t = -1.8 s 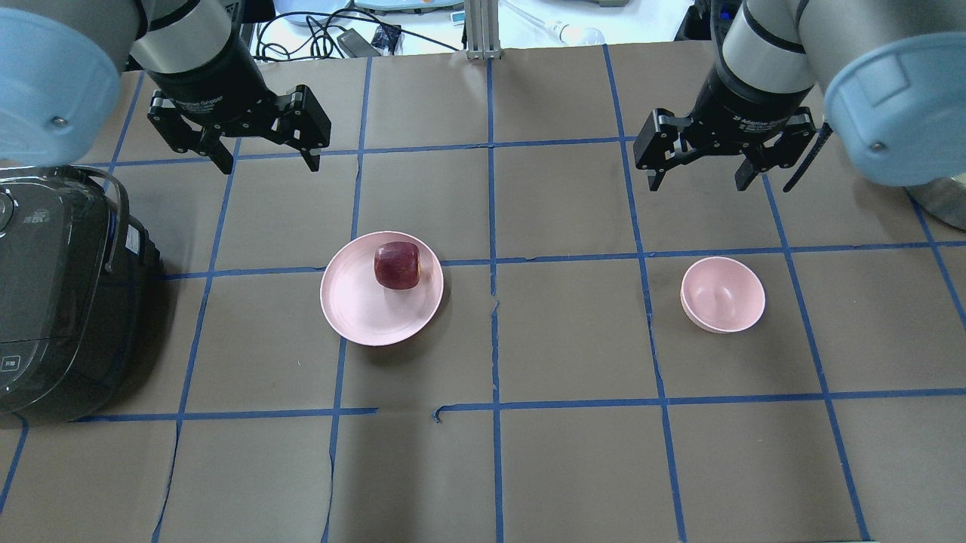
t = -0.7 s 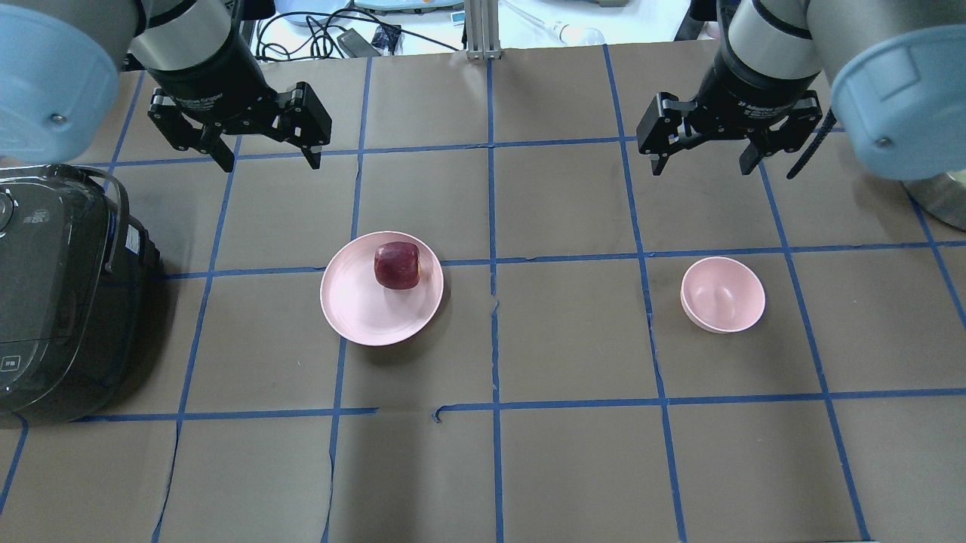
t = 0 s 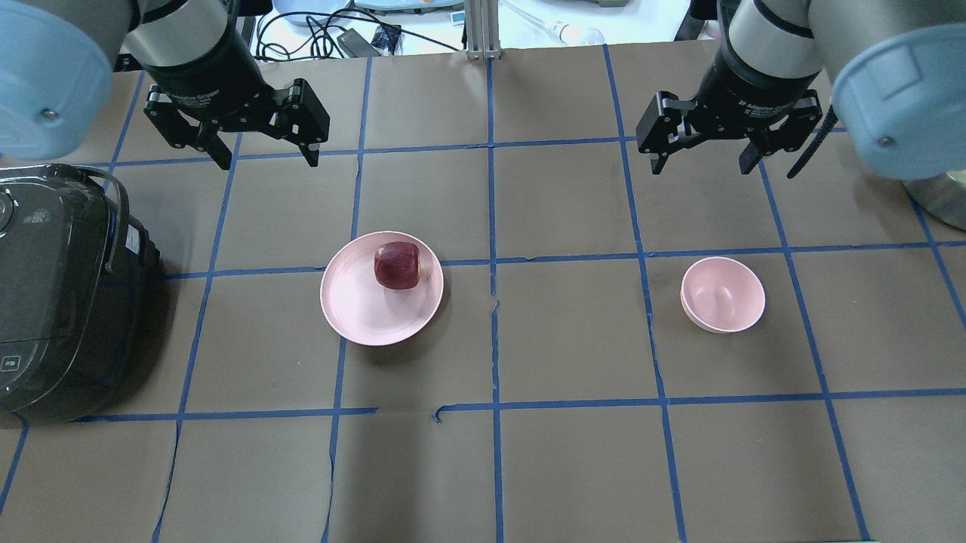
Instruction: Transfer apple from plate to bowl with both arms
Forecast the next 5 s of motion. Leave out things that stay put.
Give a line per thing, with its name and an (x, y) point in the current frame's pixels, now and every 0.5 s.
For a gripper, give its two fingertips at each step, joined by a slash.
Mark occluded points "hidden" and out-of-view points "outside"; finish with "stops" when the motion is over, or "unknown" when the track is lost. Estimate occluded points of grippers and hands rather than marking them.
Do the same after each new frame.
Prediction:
dark red apple: (397, 265) (397, 265) (397, 265) (397, 265) (397, 265) (397, 265) (397, 265) (397, 265) (396, 265) (393, 262) (384, 238)
robot's left gripper: (233, 164)/(313, 160) (239, 166)/(317, 162) (234, 168)/(313, 163) (232, 167)/(312, 162) (238, 168)/(317, 163) (280, 184)/(350, 176) (344, 238)/(401, 228) (366, 256)/(420, 247) (372, 263)/(423, 255) (374, 257)/(417, 255) (367, 229)/(409, 230)
robot's right gripper: (658, 168)/(740, 168) (659, 166)/(740, 167) (659, 162)/(740, 163) (657, 157)/(738, 158) (655, 158)/(736, 158) (675, 158)/(752, 160) (739, 186)/(805, 178) (739, 244)/(790, 231) (729, 286)/(777, 273) (740, 293)/(756, 289) (747, 289)/(749, 289)

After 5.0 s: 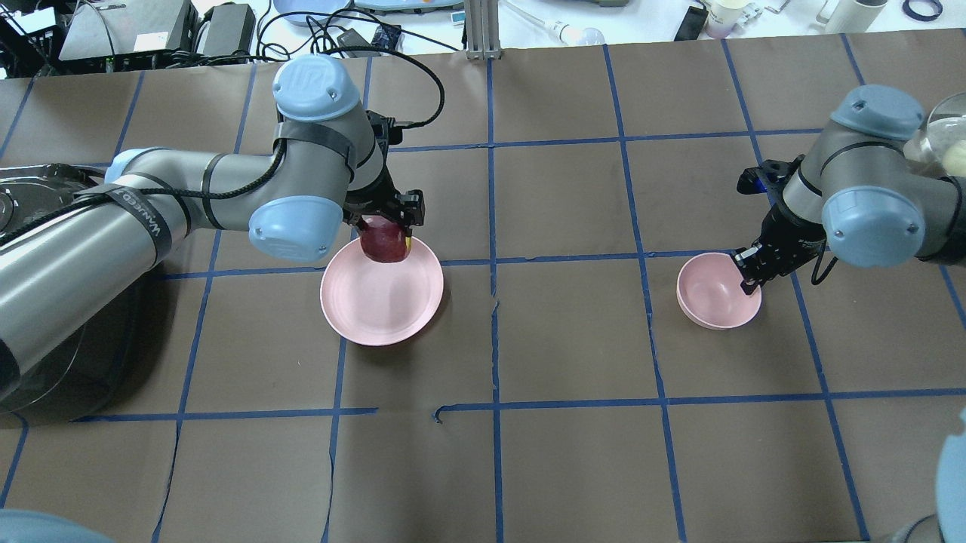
dark red apple: (385, 238) (362, 223) (343, 216) (352, 220) (365, 221) (433, 240) (512, 261) (569, 279) (585, 290) (593, 299) (595, 304)
small pink bowl: (719, 291) (653, 291) (603, 298) (590, 302) stops
robot's left gripper: (367, 230)/(409, 230) (351, 212)/(395, 214) (322, 205)/(366, 208) (333, 210)/(378, 213) (342, 211)/(387, 214) (409, 225)/(456, 224) (499, 254)/(547, 249) (551, 274)/(598, 269) (563, 283)/(608, 277) (564, 289)/(609, 283) (565, 292)/(609, 286)
robot's right gripper: (747, 289)/(749, 289) (694, 286)/(697, 286) (633, 305)/(635, 305) (622, 308)/(625, 308) (614, 295)/(641, 298) (653, 211)/(715, 216) (754, 157)/(830, 162) (798, 170)/(880, 171) (807, 193)/(890, 189) (824, 143)/(911, 137) (813, 127)/(899, 123)

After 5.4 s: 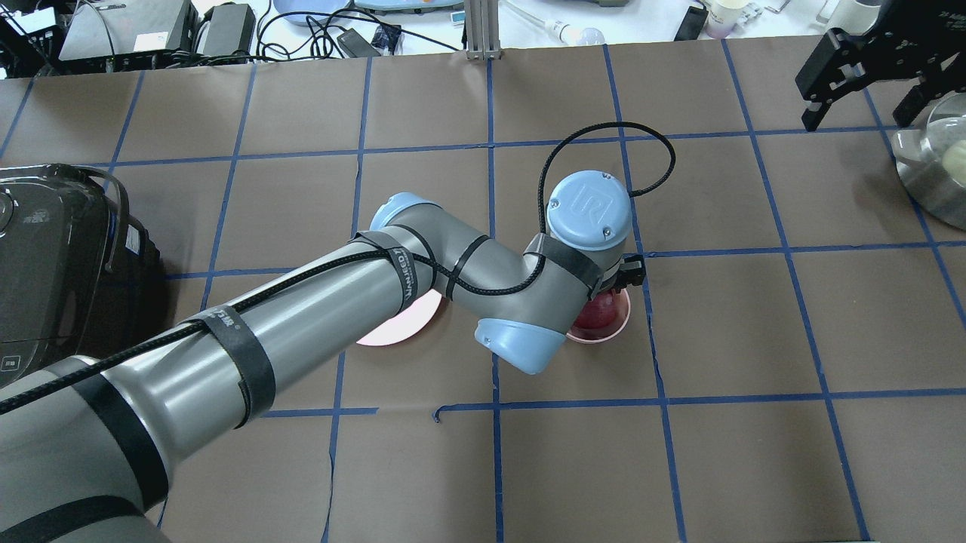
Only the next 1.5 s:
robot's left gripper: (566, 292)/(614, 285) (561, 276)/(622, 267) (474, 243)/(538, 236) (325, 210)/(394, 201)
robot's right gripper: (812, 126)/(899, 124) (810, 125)/(896, 122) (749, 138)/(834, 135) (677, 163)/(762, 160)

